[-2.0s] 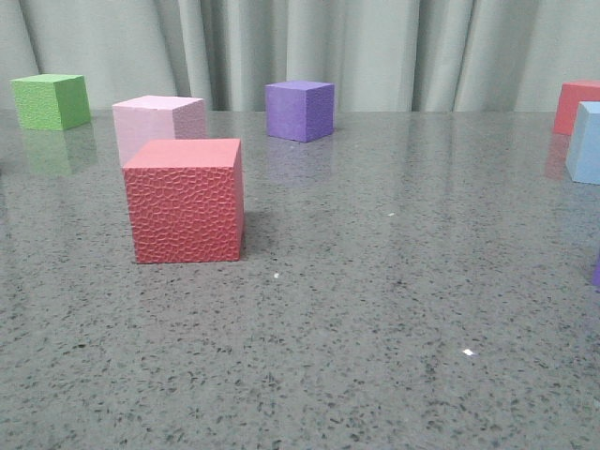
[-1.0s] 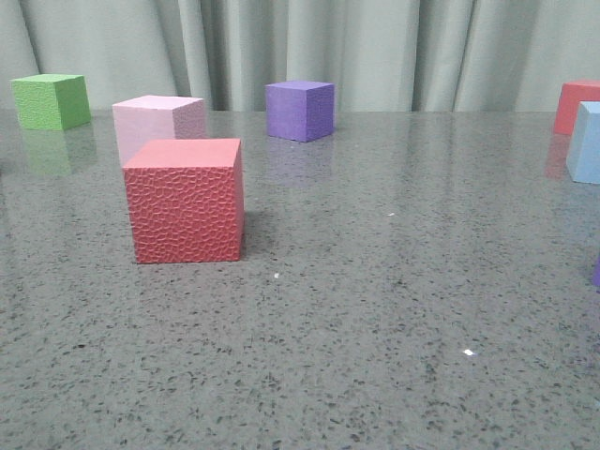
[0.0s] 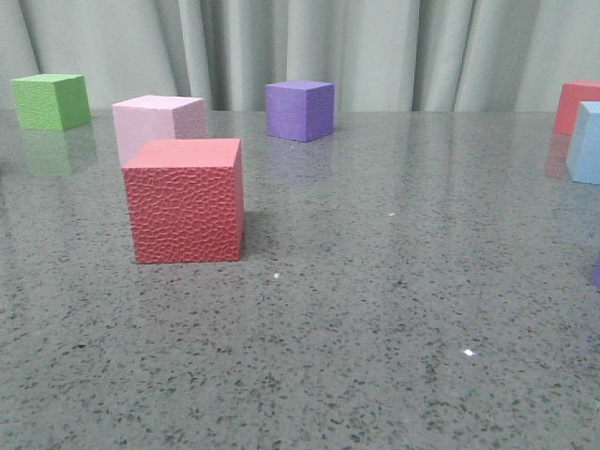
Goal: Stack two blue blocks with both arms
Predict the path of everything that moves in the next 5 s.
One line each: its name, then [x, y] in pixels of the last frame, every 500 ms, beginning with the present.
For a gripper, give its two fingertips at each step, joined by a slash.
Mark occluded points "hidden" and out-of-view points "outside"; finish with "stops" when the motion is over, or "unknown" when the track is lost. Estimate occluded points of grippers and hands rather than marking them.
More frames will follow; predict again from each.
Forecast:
robot's right gripper: outside outside outside outside outside outside outside outside [589, 100]/outside [577, 134]/outside [581, 134]/outside

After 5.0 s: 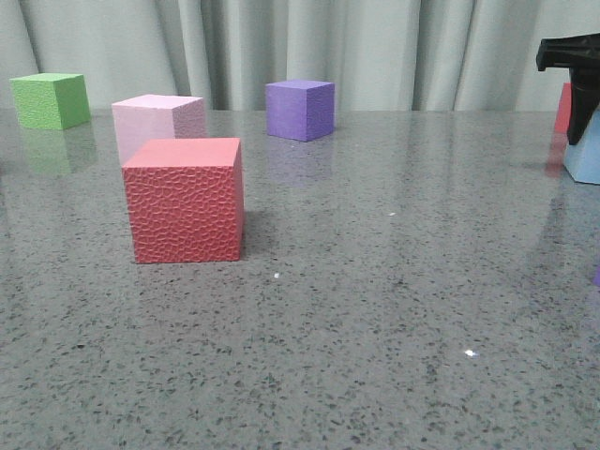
light blue block: [598, 143] [567, 69] [432, 64] [355, 107] [346, 123] [342, 138] [339, 143] stops
robot's right gripper: [581, 134]/outside [542, 63]/outside [397, 54]/[452, 63] [324, 94]/[375, 102] [316, 111]/[367, 120] [313, 126]/[364, 134] [308, 132]/[369, 141] [304, 80]/[366, 91] outside/[388, 4] outside outside

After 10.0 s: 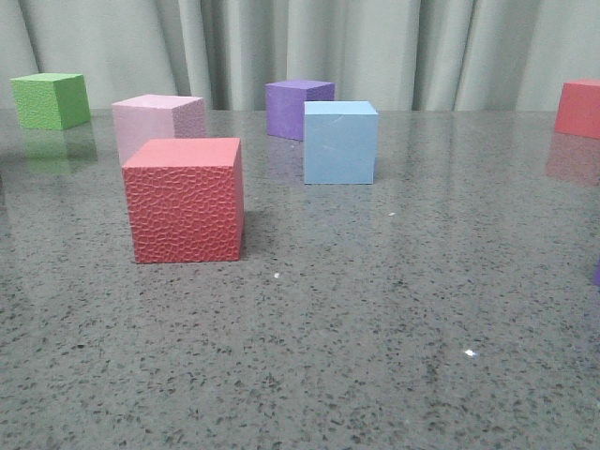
light blue block: hidden hidden hidden hidden hidden hidden [237, 2] [314, 9] [324, 13] [327, 22] [324, 32]

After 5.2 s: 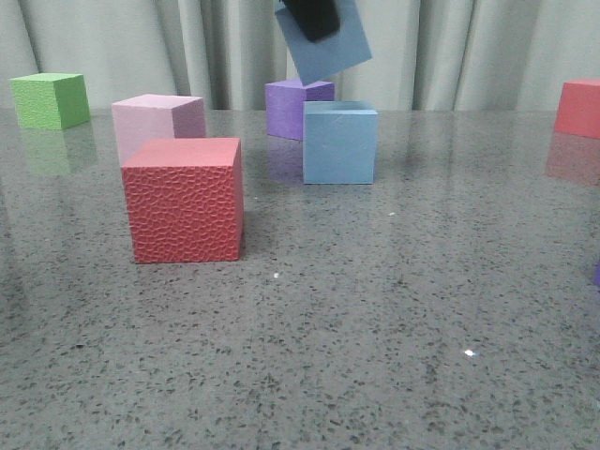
light blue block: [323, 36] [323, 40] [323, 51] [326, 53] [327, 56] [331, 62] [337, 67] stops
robot's left gripper: outside outside outside/[301, 15] outside/[304, 16] [301, 13]/[307, 31] [301, 14]/[308, 32] [301, 24]/[309, 47] [302, 7]/[313, 36] outside outside outside

